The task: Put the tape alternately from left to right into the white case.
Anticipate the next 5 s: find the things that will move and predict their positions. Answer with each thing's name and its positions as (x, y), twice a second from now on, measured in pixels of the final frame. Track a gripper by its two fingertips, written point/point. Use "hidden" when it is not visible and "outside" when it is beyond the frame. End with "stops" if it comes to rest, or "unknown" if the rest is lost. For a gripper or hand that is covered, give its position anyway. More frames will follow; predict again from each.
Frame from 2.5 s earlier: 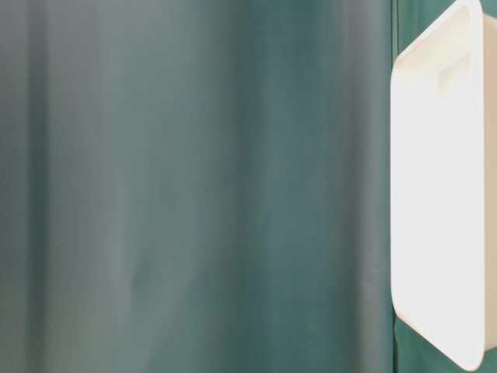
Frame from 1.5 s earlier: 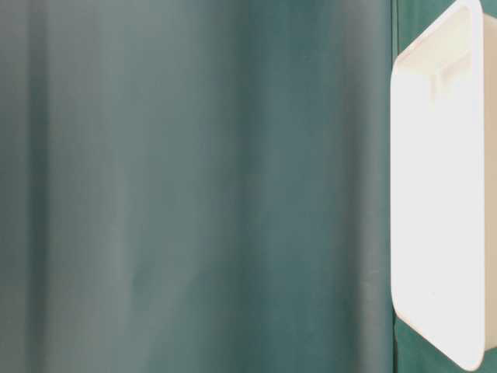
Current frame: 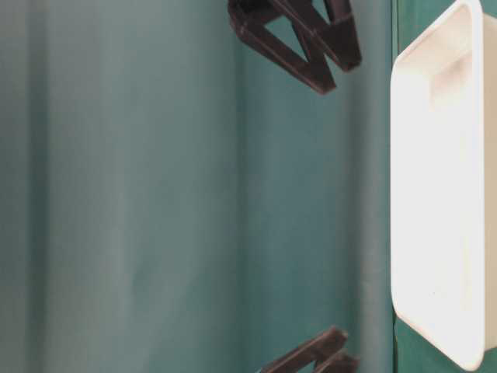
robot's left gripper: (330, 335)/(340, 369) (358, 322)/(376, 353) (359, 323)/(377, 353) (359, 323)/(377, 353) (358, 323)/(376, 352) (363, 325)/(382, 357) (364, 326)/(385, 361) (363, 326)/(384, 360) (371, 331)/(393, 367) (379, 337)/outside (380, 339)/outside
robot's right gripper: (342, 61)/(329, 86) (364, 87)/(346, 106) (376, 74)/(357, 102) (431, 61)/(397, 110) outside/(462, 121) outside outside outside outside outside outside

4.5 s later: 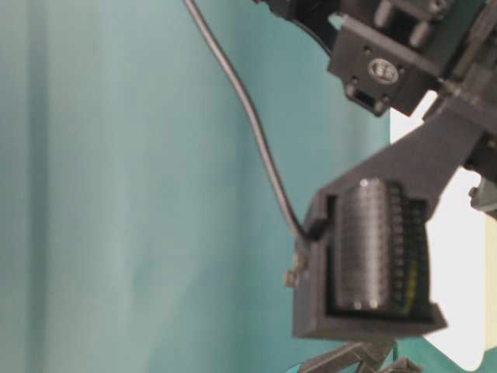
blue tape roll: hidden hidden hidden hidden hidden (466, 203) (448, 195) (427, 186) (439, 185) (459, 186) (464, 186)
robot's right gripper: outside outside outside outside outside (458, 213)/(452, 211) (413, 200)/(408, 197) (406, 184)/(402, 182) (413, 181)/(409, 178) (424, 198)/(395, 177) (429, 198)/(399, 178)

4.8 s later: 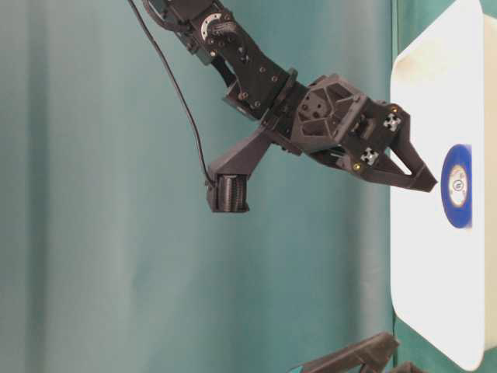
robot's left gripper: (382, 340)/outside (382, 340)/outside (382, 340)/outside (381, 340)/outside (382, 341)/outside (382, 341)/outside (399, 348)/outside (471, 333)/outside outside outside outside
robot's right gripper: (427, 195)/(398, 175) (416, 209)/(385, 192) (460, 188)/(413, 188) outside/(448, 174) (481, 104)/(425, 137) (473, 44)/(423, 92) (473, 25)/(424, 75) stops

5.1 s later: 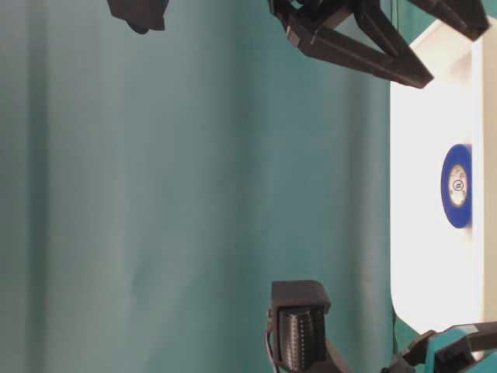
yellow tape roll: hidden hidden (495, 338) (468, 324) (427, 296) (437, 293) (455, 286) (465, 278) stops
robot's left gripper: outside outside (483, 329)/outside (444, 312)/(457, 320) (397, 286)/(406, 287) (413, 283)/(423, 283) (411, 283)/(427, 283) (401, 283)/(439, 282) (395, 281)/(432, 281) (383, 282)/(423, 292) (408, 308)/(450, 332)

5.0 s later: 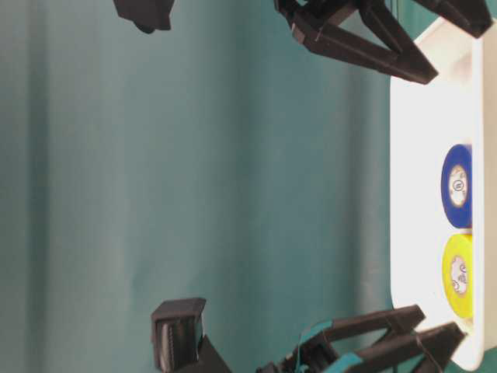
red tape roll: hidden hidden hidden hidden hidden hidden hidden (495, 75) (478, 74) (435, 78) (405, 79)
robot's left gripper: (408, 309)/(450, 333) (423, 339)/outside (425, 340)/outside stops
robot's right gripper: (476, 24)/(430, 72) (479, 22)/(432, 70) (480, 21)/(434, 68) outside outside outside outside outside outside (449, 79)/(444, 80) (410, 83)/(406, 82)

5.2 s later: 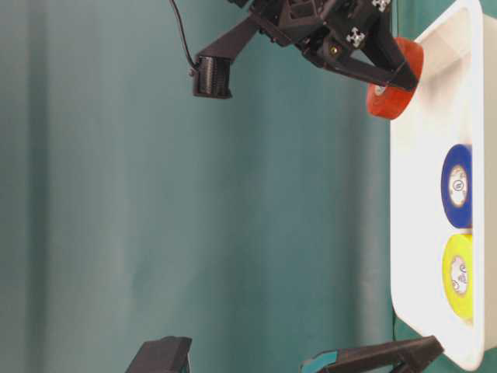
red tape roll: (395, 78) (401, 109) (399, 113) (432, 117) (443, 124) stops
robot's left gripper: (425, 340)/outside (425, 340)/outside (425, 340)/outside (425, 340)/outside (425, 340)/outside (425, 340)/outside (425, 340)/outside (425, 340)/outside (428, 333)/outside (457, 286)/outside (486, 209)/outside
robot's right gripper: (406, 85)/(403, 84) (412, 117)/(408, 115) (409, 123)/(406, 121) (419, 128)/(400, 115) (425, 129)/(398, 111) (415, 103)/(387, 95) (406, 68)/(380, 76) (417, 27)/(389, 52) stops

